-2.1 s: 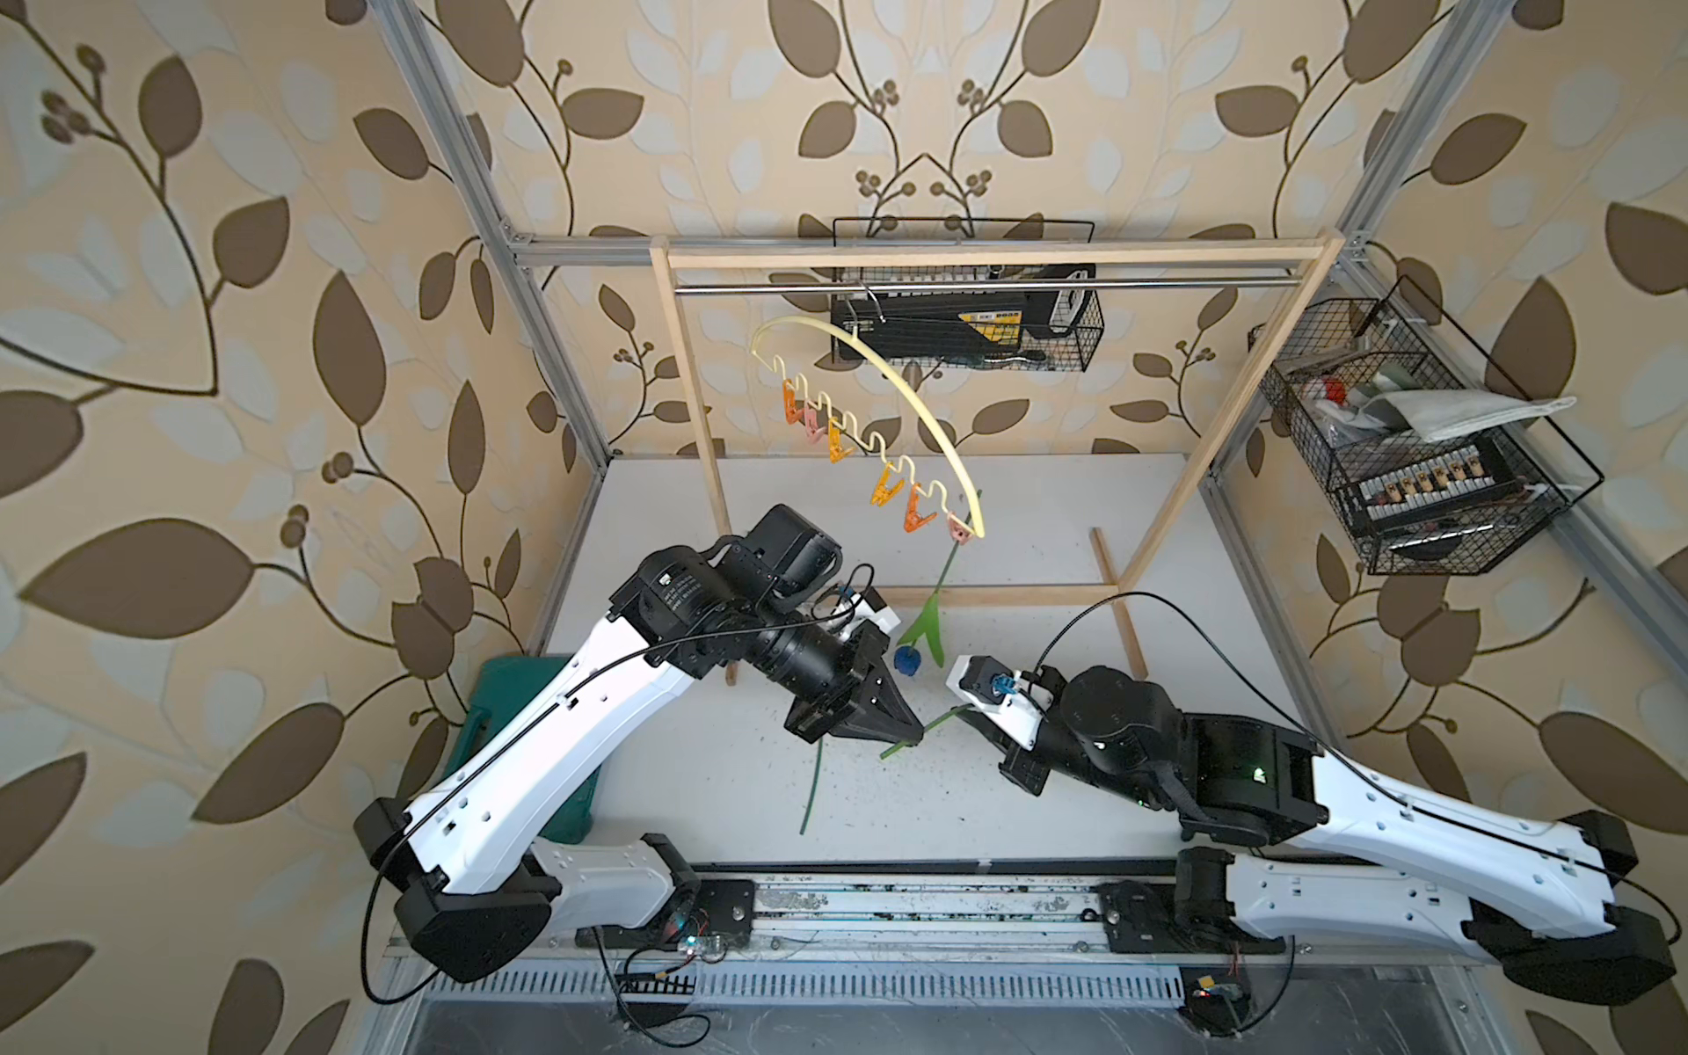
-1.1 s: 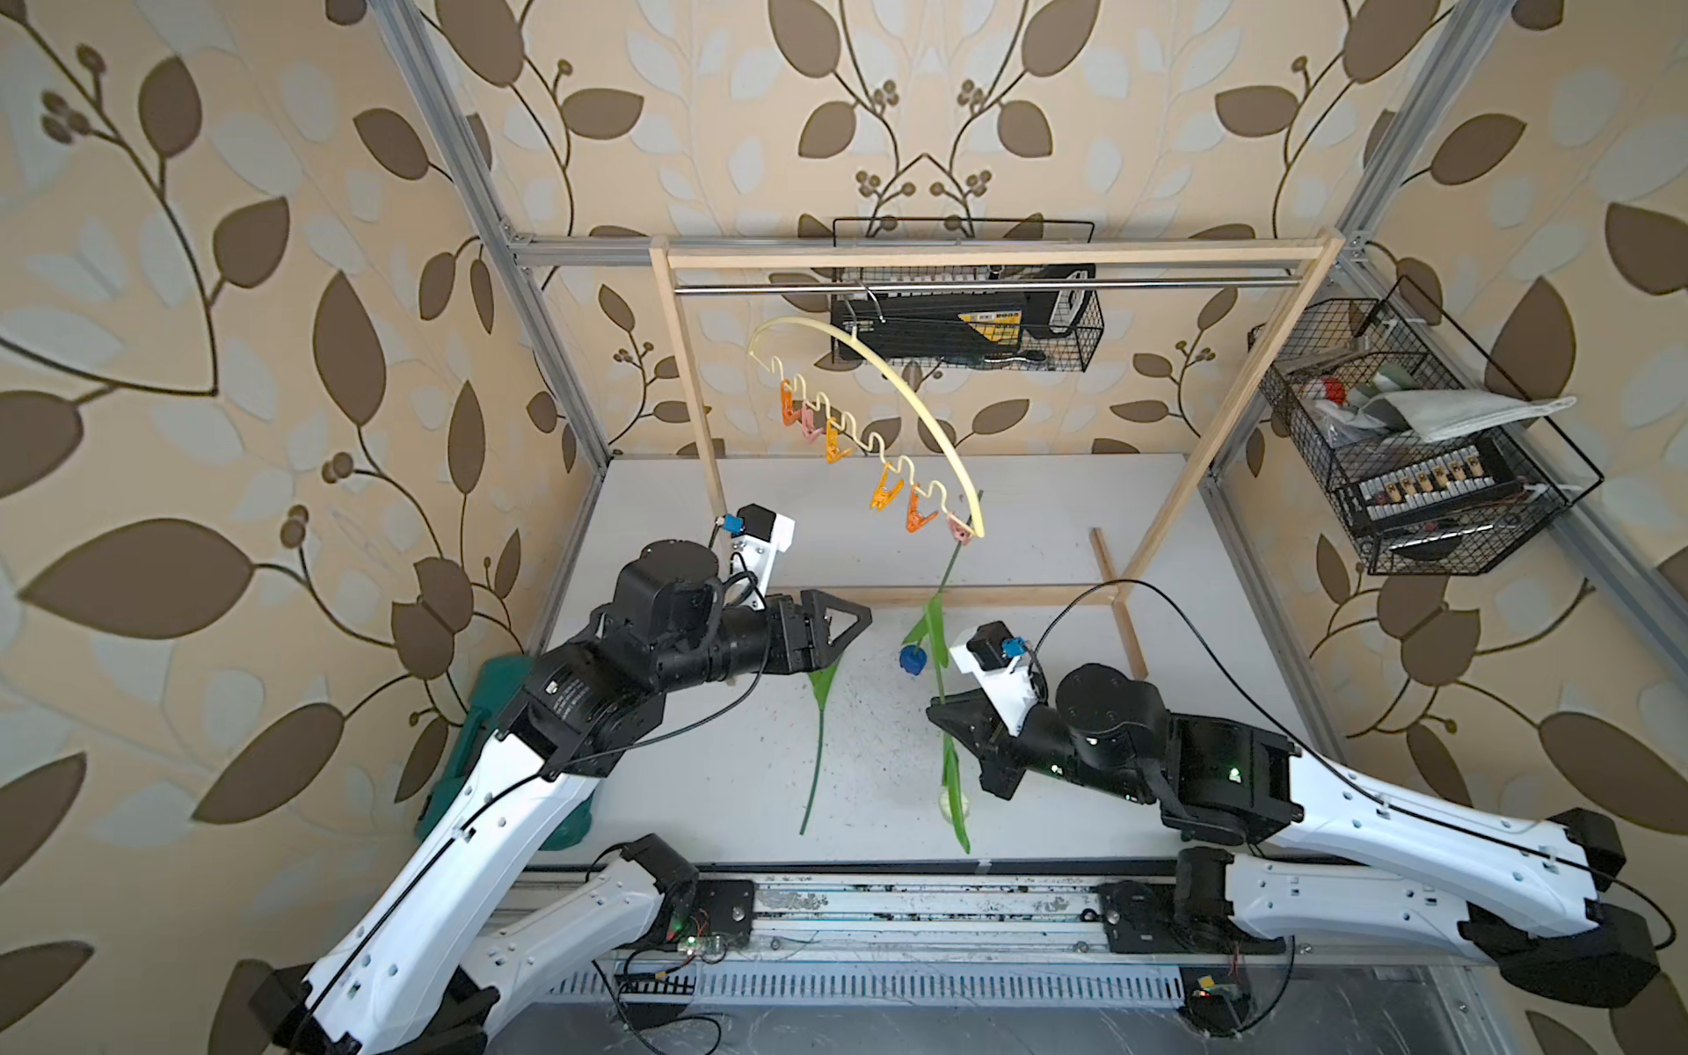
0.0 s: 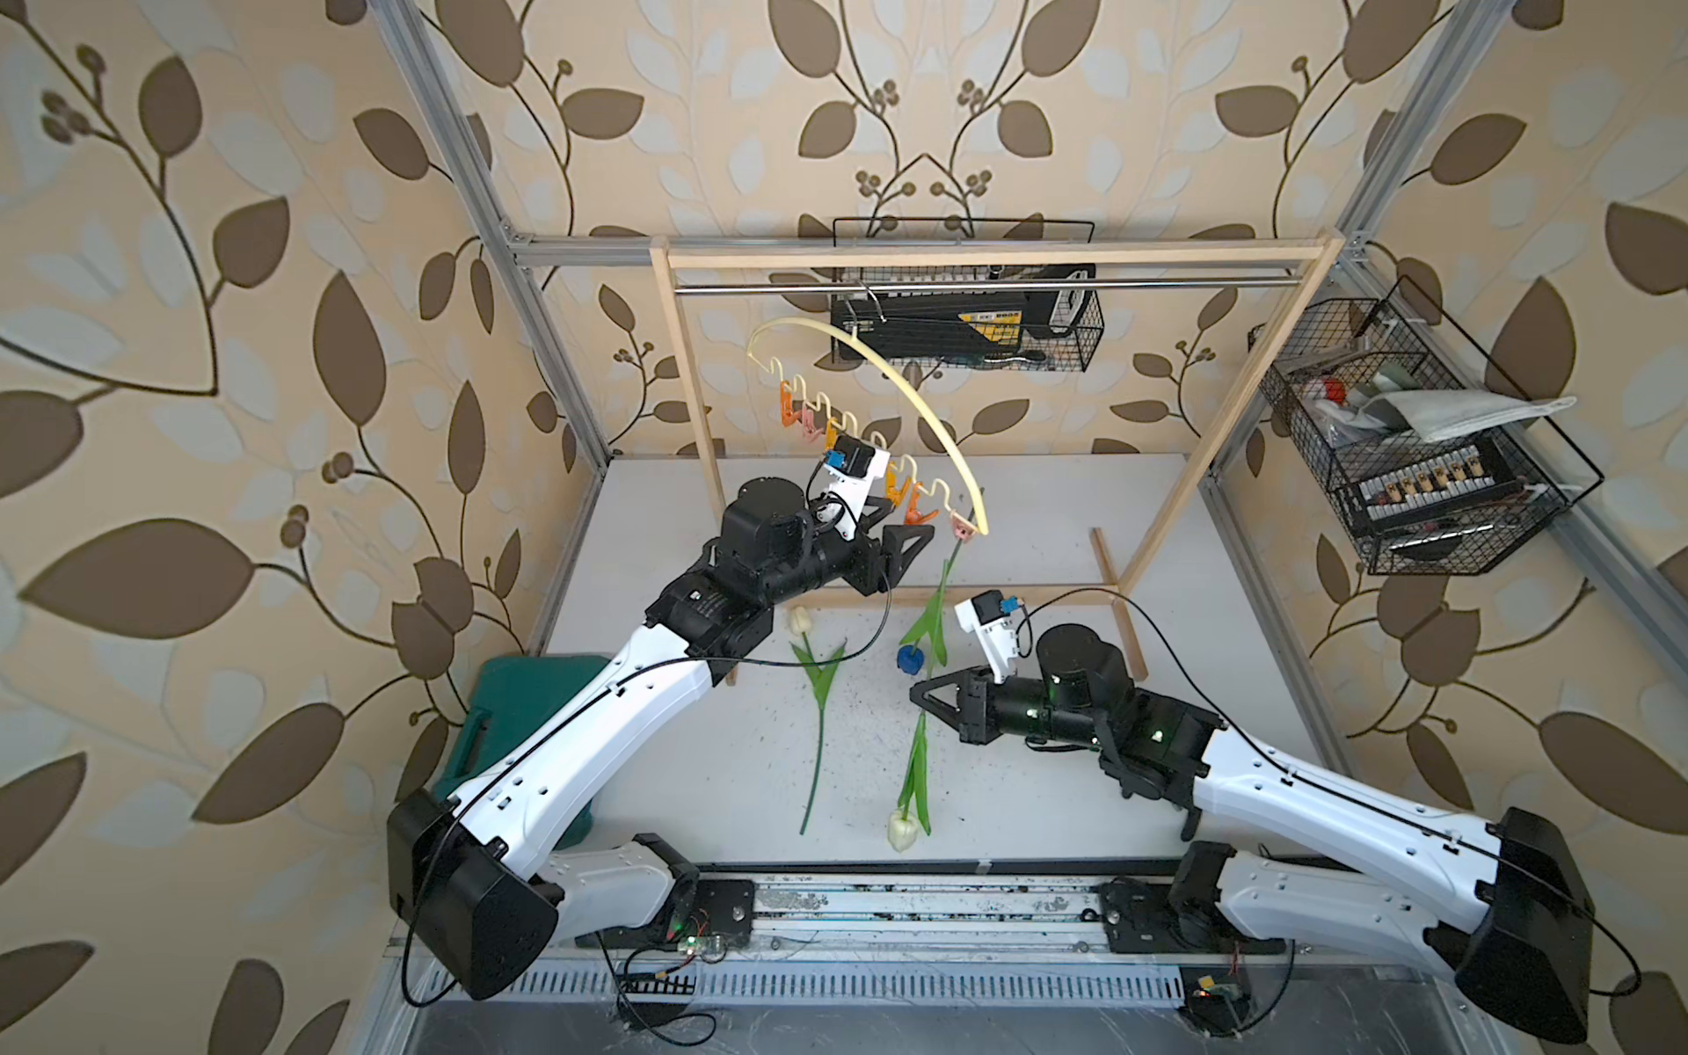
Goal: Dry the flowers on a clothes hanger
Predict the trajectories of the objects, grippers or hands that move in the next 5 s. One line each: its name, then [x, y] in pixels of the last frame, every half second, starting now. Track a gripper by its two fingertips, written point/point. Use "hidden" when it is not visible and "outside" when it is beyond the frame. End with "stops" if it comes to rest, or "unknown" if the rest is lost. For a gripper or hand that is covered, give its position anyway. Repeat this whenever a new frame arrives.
white tulip with green stem: [920, 725] [920, 724] [920, 720] [920, 720] [920, 720] [921, 716] [919, 682] [897, 636] stops
blue tulip with green stem: [936, 599] [945, 595] [957, 587] [955, 586] [954, 589] [953, 592] [958, 584] stops
robot's left gripper: [893, 507]/[932, 532] [910, 497]/[950, 526] [921, 493]/[960, 523] [930, 484]/[961, 507] [929, 484]/[961, 506] stops
robot's right gripper: [913, 693]/[915, 693] [912, 693]/[914, 693] [912, 689]/[913, 689] [912, 689]/[913, 689] [912, 689]/[913, 688] [912, 690]/[913, 689] [910, 655]/[911, 655] [894, 604]/[895, 604] stops

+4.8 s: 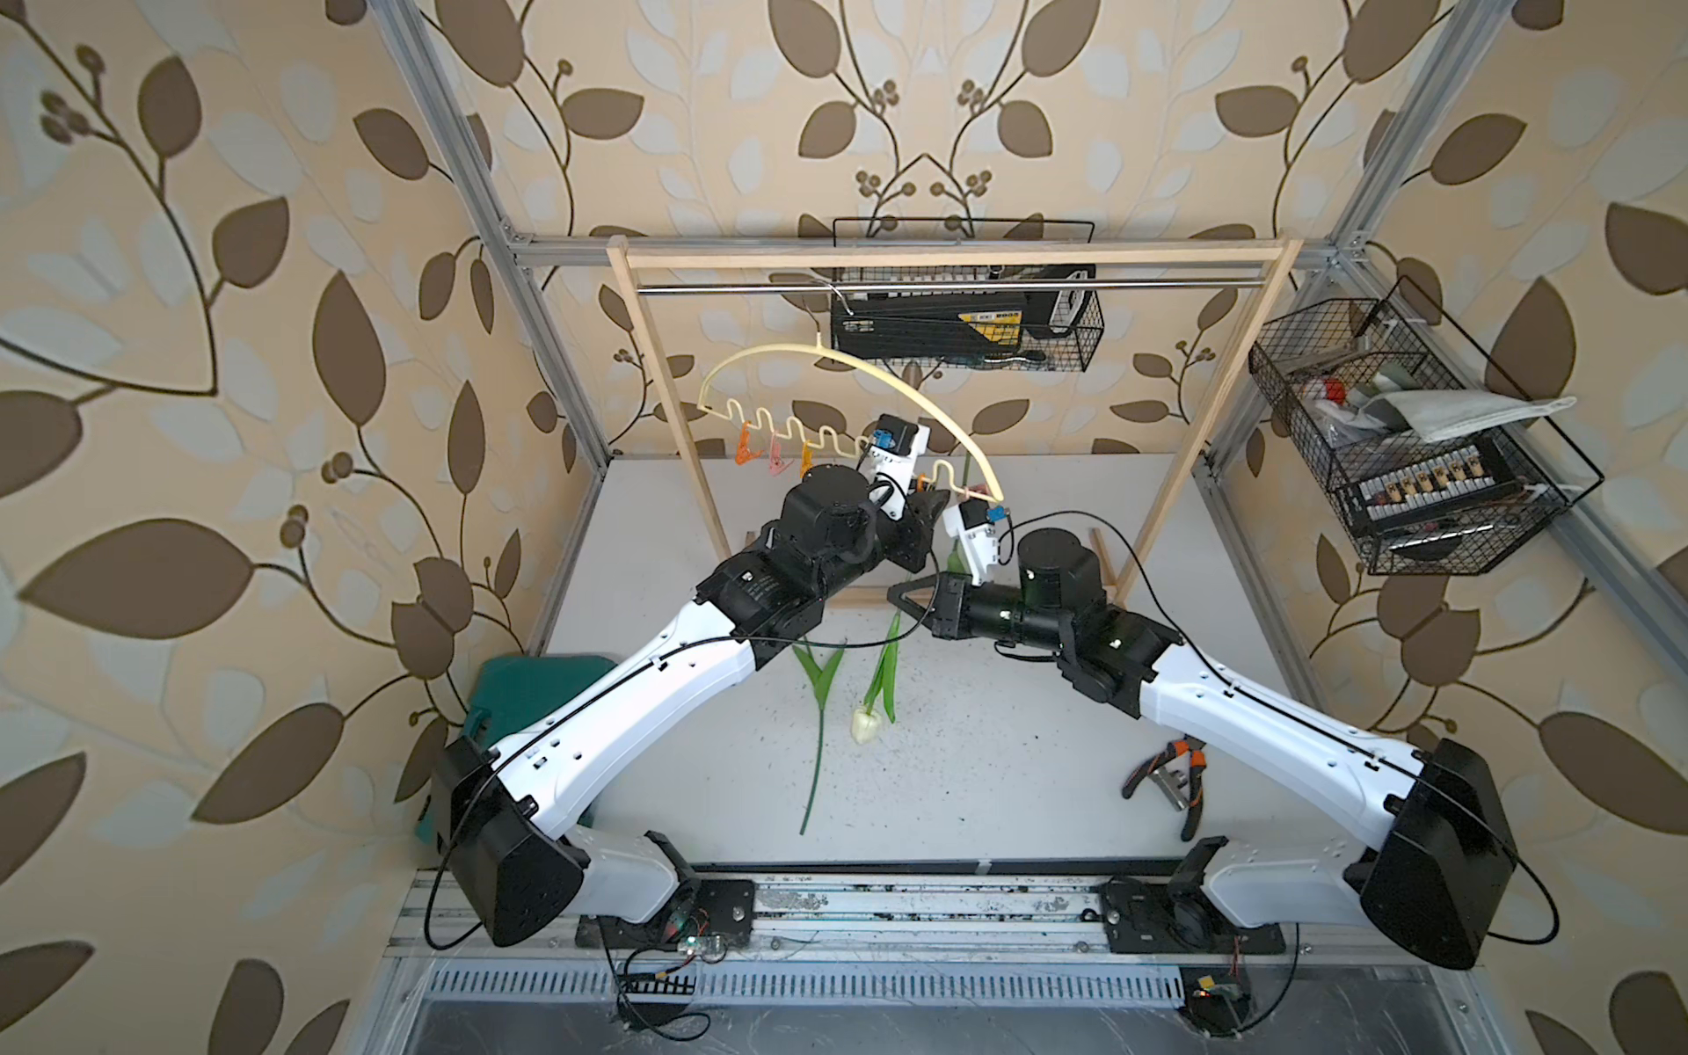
white tulip with green stem: [894, 630] [896, 630] [899, 628] [902, 626] [913, 595] [887, 571] [902, 566] [897, 568] [882, 575] [868, 593] [848, 589]
blue tulip with green stem: [963, 572] [960, 572] [964, 581] [948, 577] [935, 582] [909, 600] [936, 575] [931, 580] [909, 597] [892, 611] [865, 610]
robot's left gripper: [929, 488]/[948, 497] [930, 491]/[943, 497] [918, 484]/[950, 498] [896, 484]/[952, 506] [889, 493]/[947, 516] [890, 491]/[949, 512] [888, 495]/[948, 515] [837, 537]/[903, 556] [715, 592]/[781, 582] [705, 621]/[756, 592] [703, 636]/[752, 604]
robot's right gripper: [891, 593]/[892, 593] [892, 593]/[893, 593] [894, 591]/[895, 591] [895, 587]/[896, 587] [886, 592]/[912, 590] [922, 634]/[958, 622] [962, 687]/[998, 668] [893, 742]/[927, 719] [844, 759]/[873, 742] [826, 740]/[858, 730] [817, 737]/[836, 733]

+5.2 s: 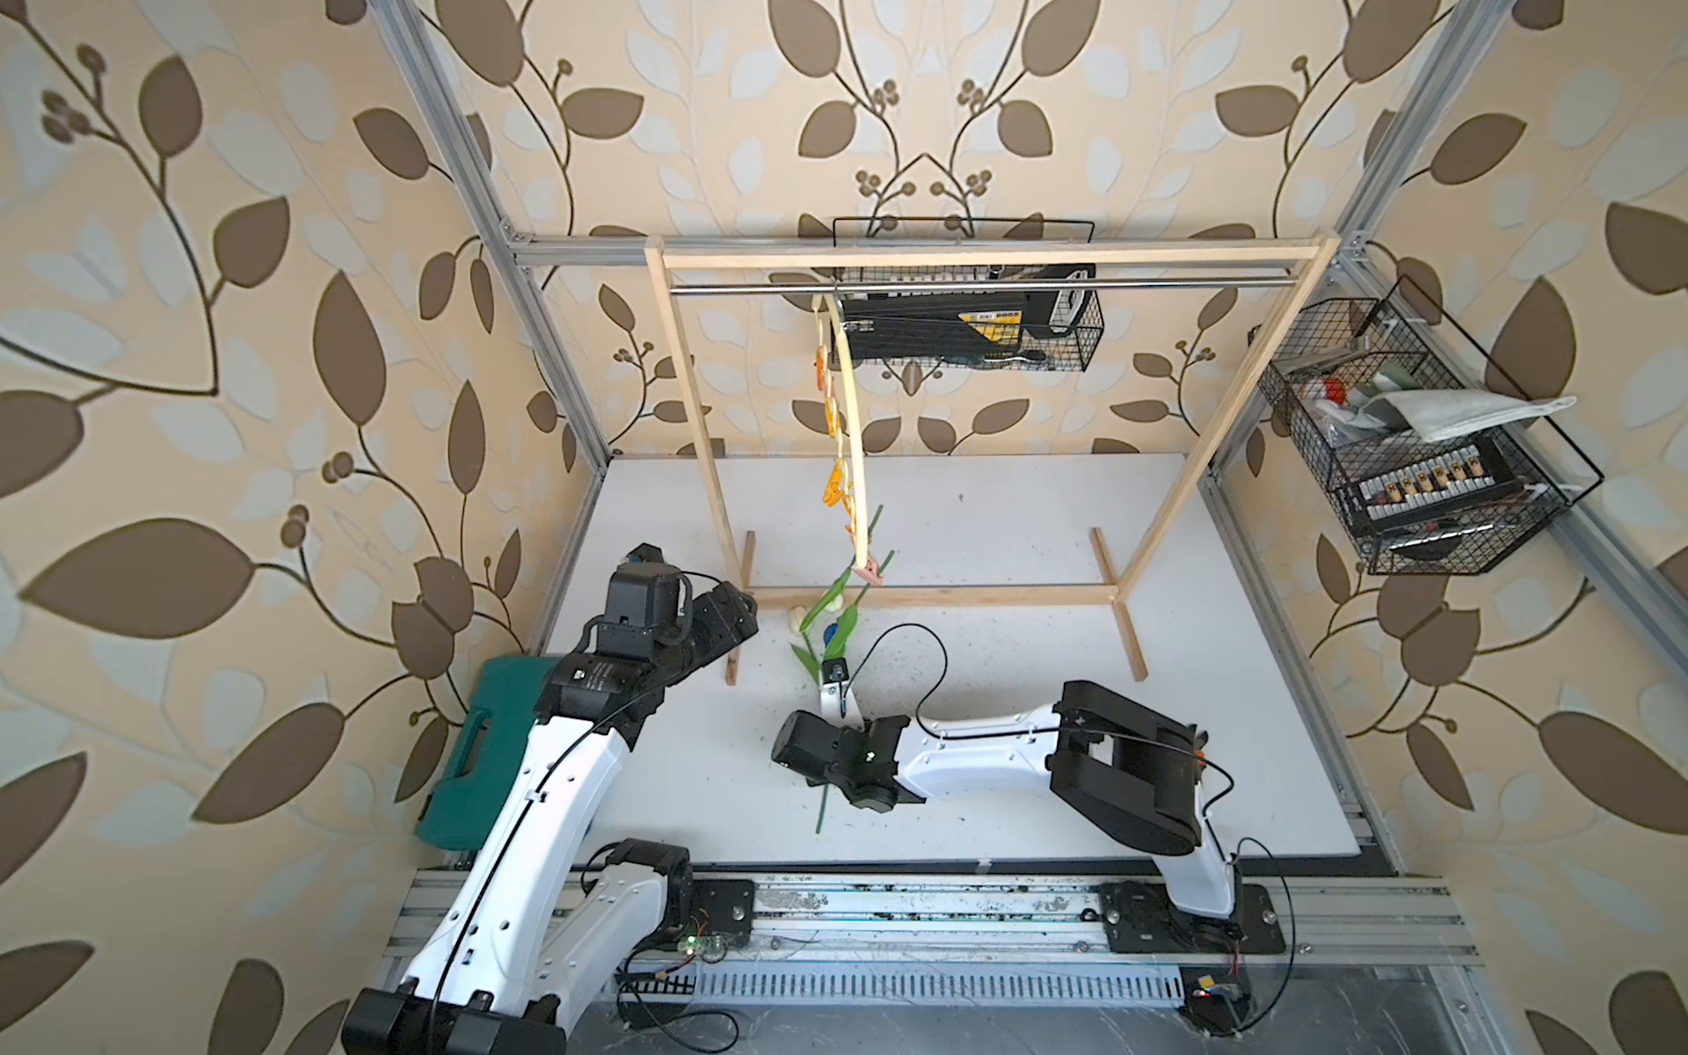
white tulip with green stem: [841, 583] [847, 596] [855, 591] [864, 586] [878, 576] [889, 570] [901, 564] [903, 561] [898, 565] stops
white tulip with green stem: [823, 715] [878, 723] [950, 686] [1019, 649] [1001, 713] [992, 741] [990, 740] [1004, 717] [1036, 666] [1026, 645] [1021, 635]
blue tulip with green stem: [854, 607] [852, 625] [865, 620] [880, 615] [898, 603] [913, 601] [928, 591] [932, 585] [928, 591] stops
robot's left gripper: [703, 636]/[752, 604] [705, 632]/[754, 600] [732, 618]/[770, 597] [869, 646]/[900, 662] [936, 696]/[975, 727] [895, 665]/[944, 685] [882, 665]/[932, 683] [881, 665]/[931, 682] [930, 689]/[978, 714] [966, 711]/[1010, 731] [994, 722]/[1017, 731]
robot's right gripper: [826, 736]/[839, 734] [889, 742]/[892, 742] [998, 713]/[1001, 714] [1032, 671]/[1034, 672] [1020, 659]/[1020, 661] [996, 724]/[1021, 734] [994, 757]/[1016, 757] [1008, 754]/[1011, 754] [1048, 683]/[1050, 684] [1026, 663]/[1028, 665] [1021, 656]/[1022, 657]

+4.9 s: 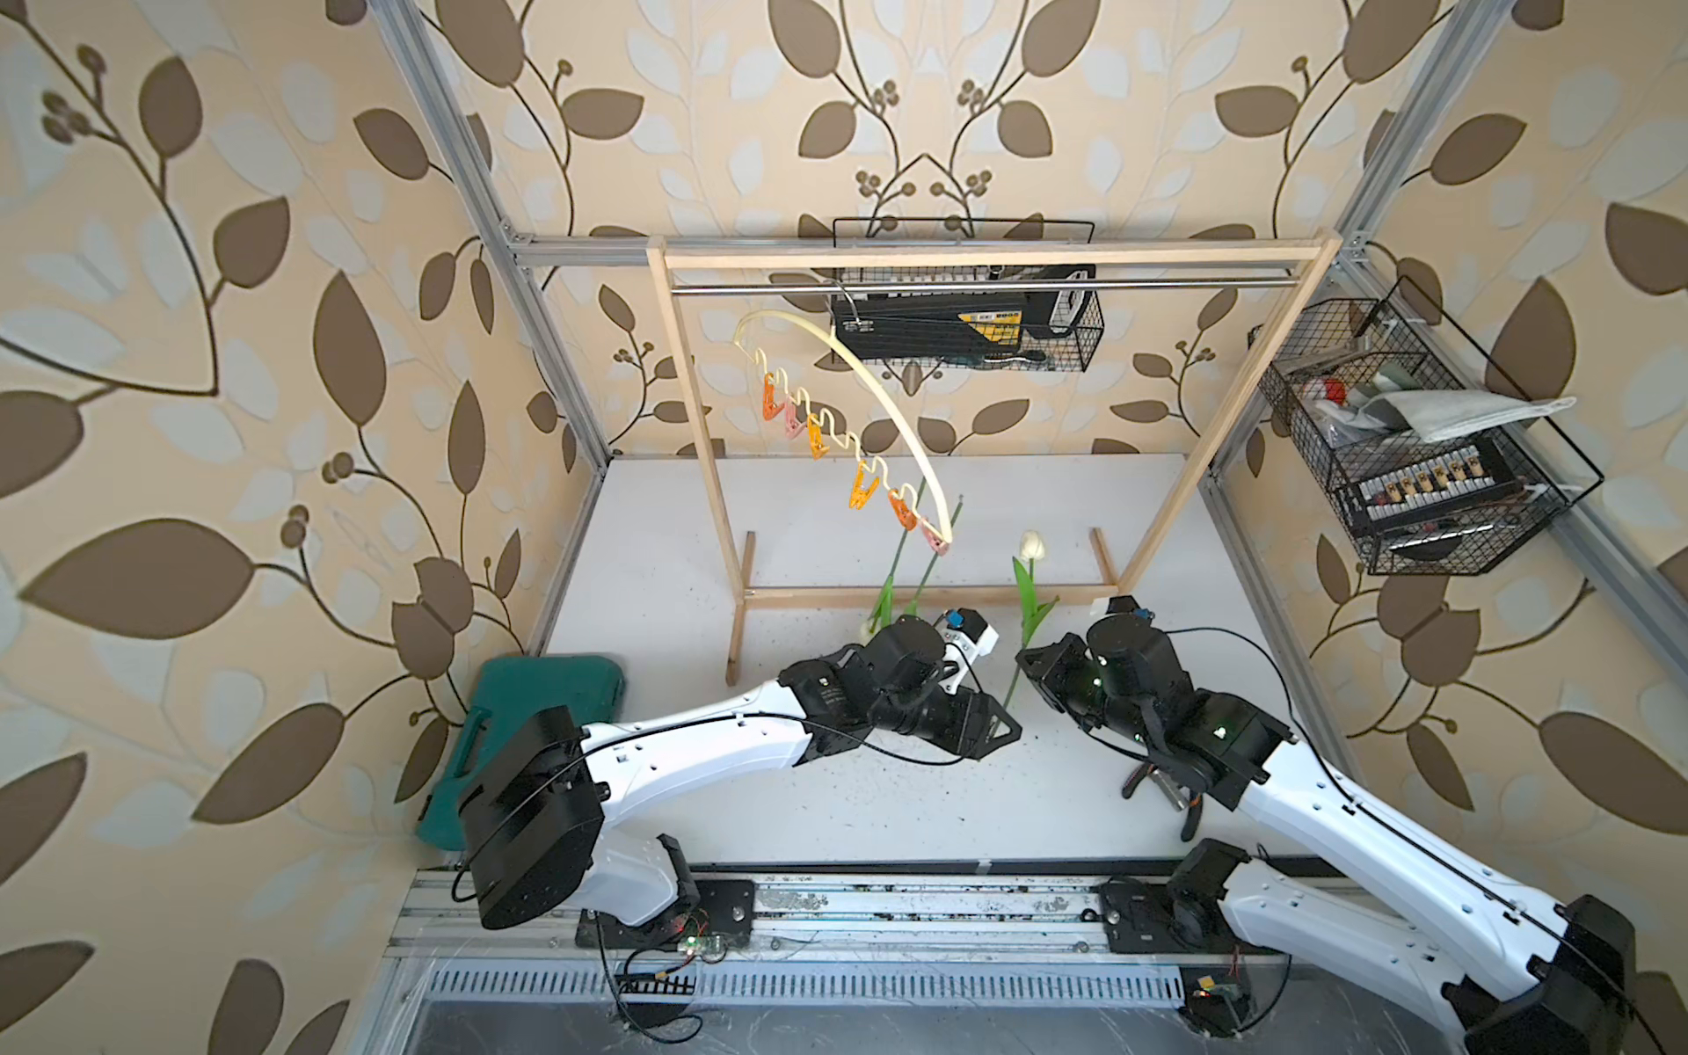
white tulip with green stem: [1021, 636] [1021, 633] [1013, 659] [1002, 668] [985, 687] [970, 698] [963, 707] [960, 719] [951, 709] [910, 667] [891, 667]
robot's left gripper: [992, 722]/[1019, 732] [1001, 725]/[1010, 728] [994, 718]/[998, 720] [970, 716]/[973, 716] [939, 727]/[942, 726] [928, 731]/[931, 730] [927, 735]/[929, 734] [924, 730]/[928, 728] [846, 648]/[892, 624] [811, 559]/[862, 554] [825, 544]/[878, 545]
robot's right gripper: [1021, 656]/[1023, 658] [1019, 655]/[1020, 657] [1012, 647]/[1026, 661] [1044, 665]/[1084, 667] [987, 702]/[1011, 669] [962, 702]/[979, 668] [948, 709]/[958, 685] [949, 715]/[950, 711] [944, 705]/[945, 701] [895, 655]/[897, 654] [877, 655]/[879, 654]

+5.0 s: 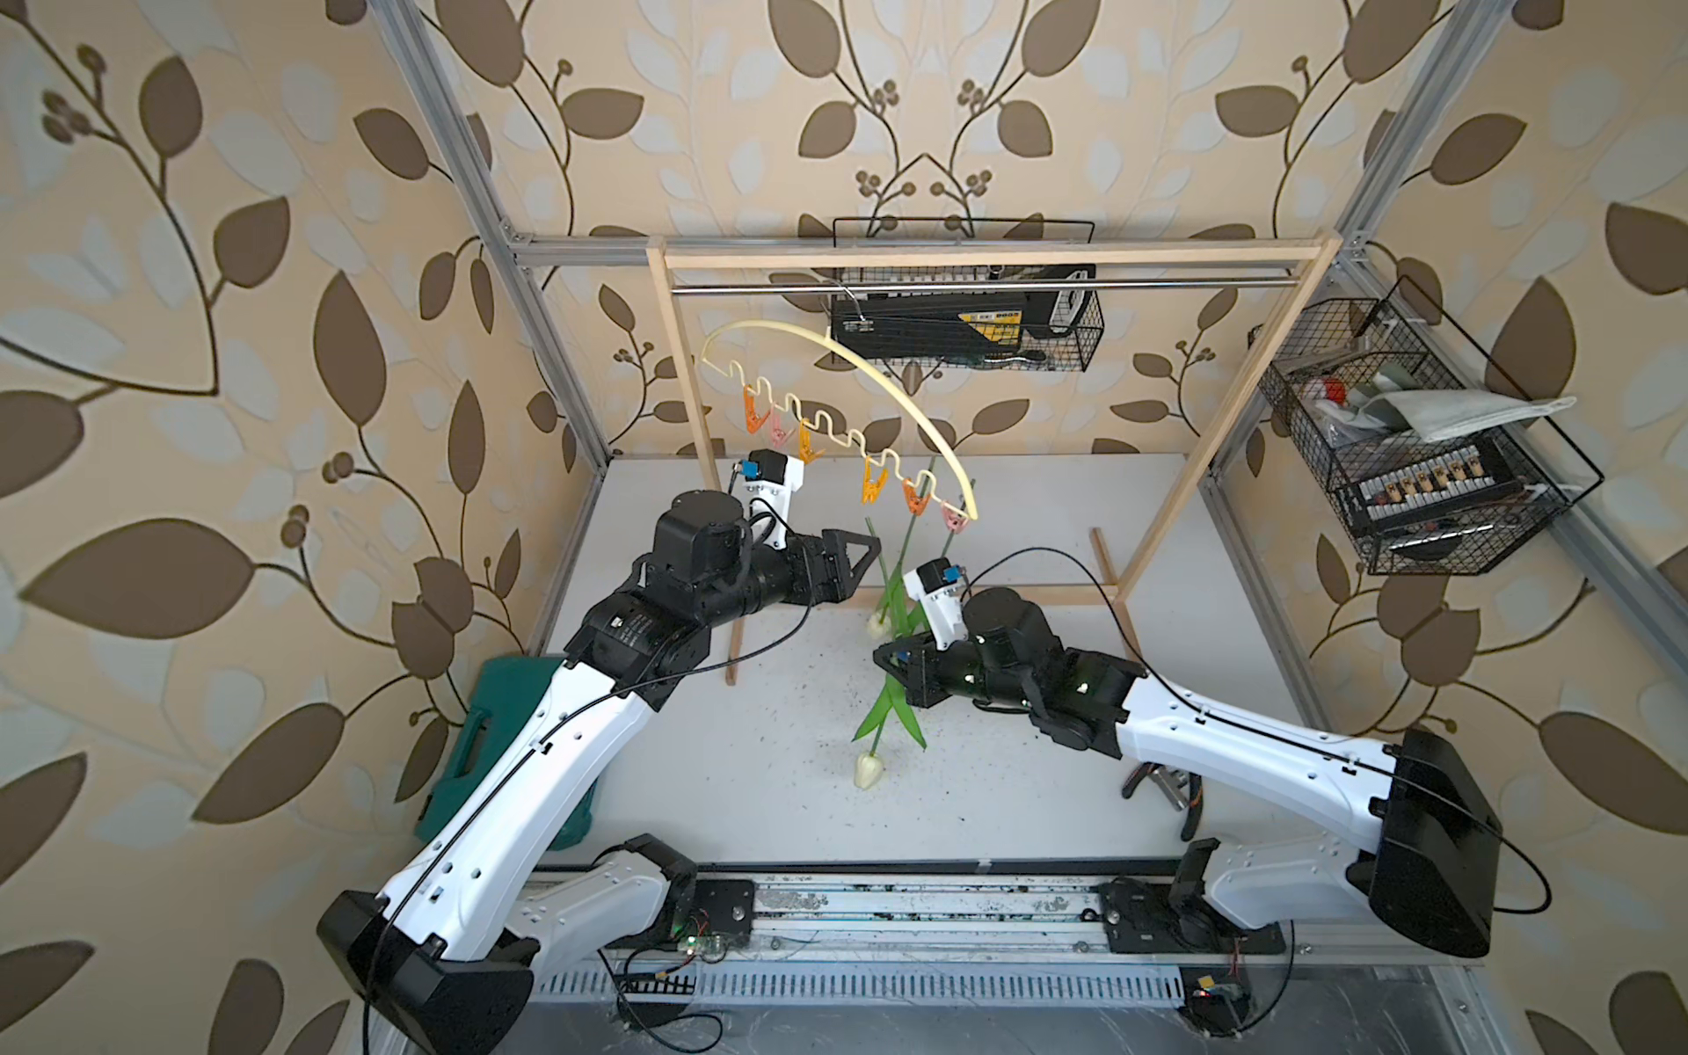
white tulip with green stem: [891, 667] [891, 657] [891, 657] [891, 654] [891, 654] [891, 654] [883, 646] [875, 632] [864, 614] [851, 595] [849, 591]
robot's left gripper: [825, 544]/[878, 545] [830, 503]/[887, 506] [836, 475]/[893, 483] [843, 470]/[900, 479] [847, 470]/[893, 477] [850, 468]/[885, 472] [856, 467]/[876, 469] [860, 468]/[875, 469] [866, 472]/[879, 473] stops
robot's right gripper: [877, 655]/[879, 654] [881, 643]/[884, 643] [884, 646]/[886, 646] [881, 644]/[883, 644] [881, 645]/[883, 644] [880, 644]/[883, 644] [875, 637]/[877, 637] [873, 632]/[875, 632] [848, 598]/[850, 598] [841, 578]/[843, 578] [839, 575]/[841, 575]

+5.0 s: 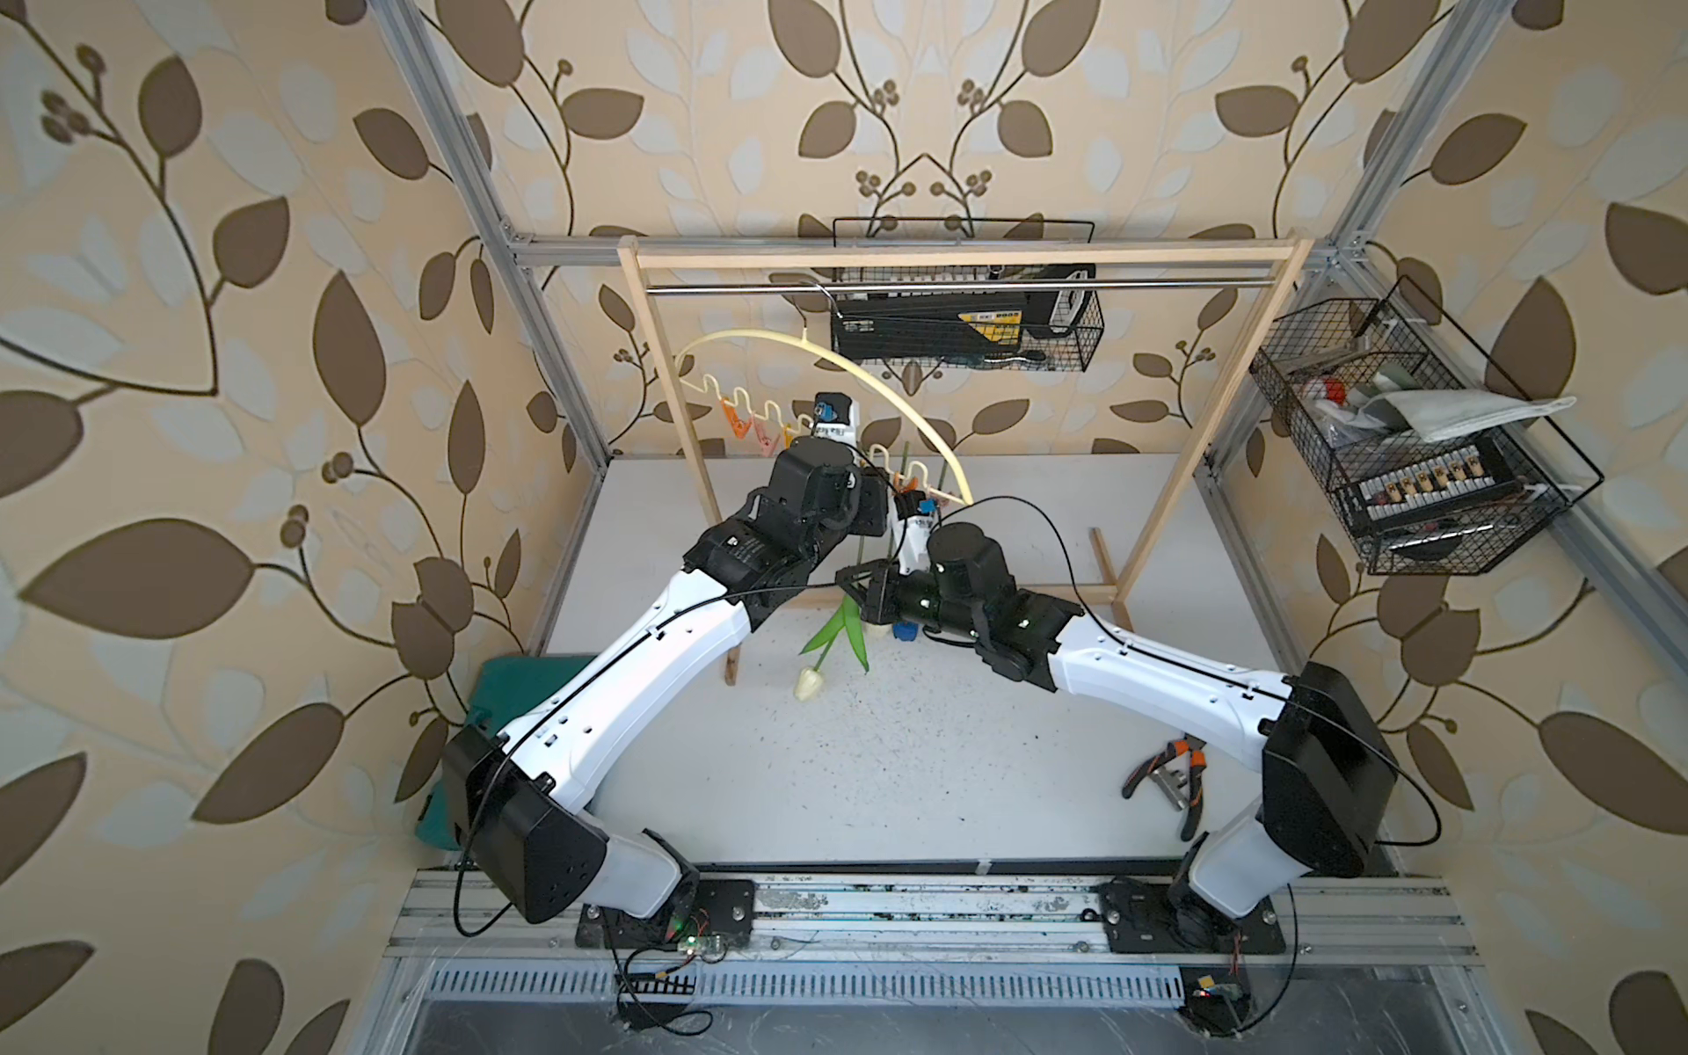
white tulip with green stem: [902, 559] [905, 559] [899, 561] [900, 565] [896, 569] [887, 576] [889, 572] [873, 577] [873, 580] [858, 589] [854, 593]
white tulip with green stem: [849, 591] [851, 563] [862, 547] [869, 549] [868, 552] [857, 556] [868, 557] [854, 557] stops
blue tulip with green stem: [928, 570] [938, 580] [938, 591] [942, 589] [937, 587] [925, 595] [918, 604] [902, 613] [894, 617] [877, 619] [865, 625]
robot's left gripper: [853, 474]/[888, 476] [849, 474]/[892, 477] [847, 475]/[893, 478] [847, 477]/[893, 480] [822, 480]/[889, 484] [784, 500]/[861, 502] [679, 531]/[753, 504] [645, 605]/[711, 566] [632, 625]/[701, 596] [626, 625]/[694, 605] [632, 634]/[697, 617]
robot's right gripper: [839, 575]/[841, 575] [824, 585]/[852, 583] [875, 631]/[912, 620] [981, 652]/[1024, 638] [959, 612]/[1010, 603] [970, 601]/[1024, 597] [1017, 586]/[1087, 586] [1009, 595]/[1074, 595] [1021, 586]/[1090, 583] [1066, 586]/[1136, 587] [1099, 616]/[1166, 619]

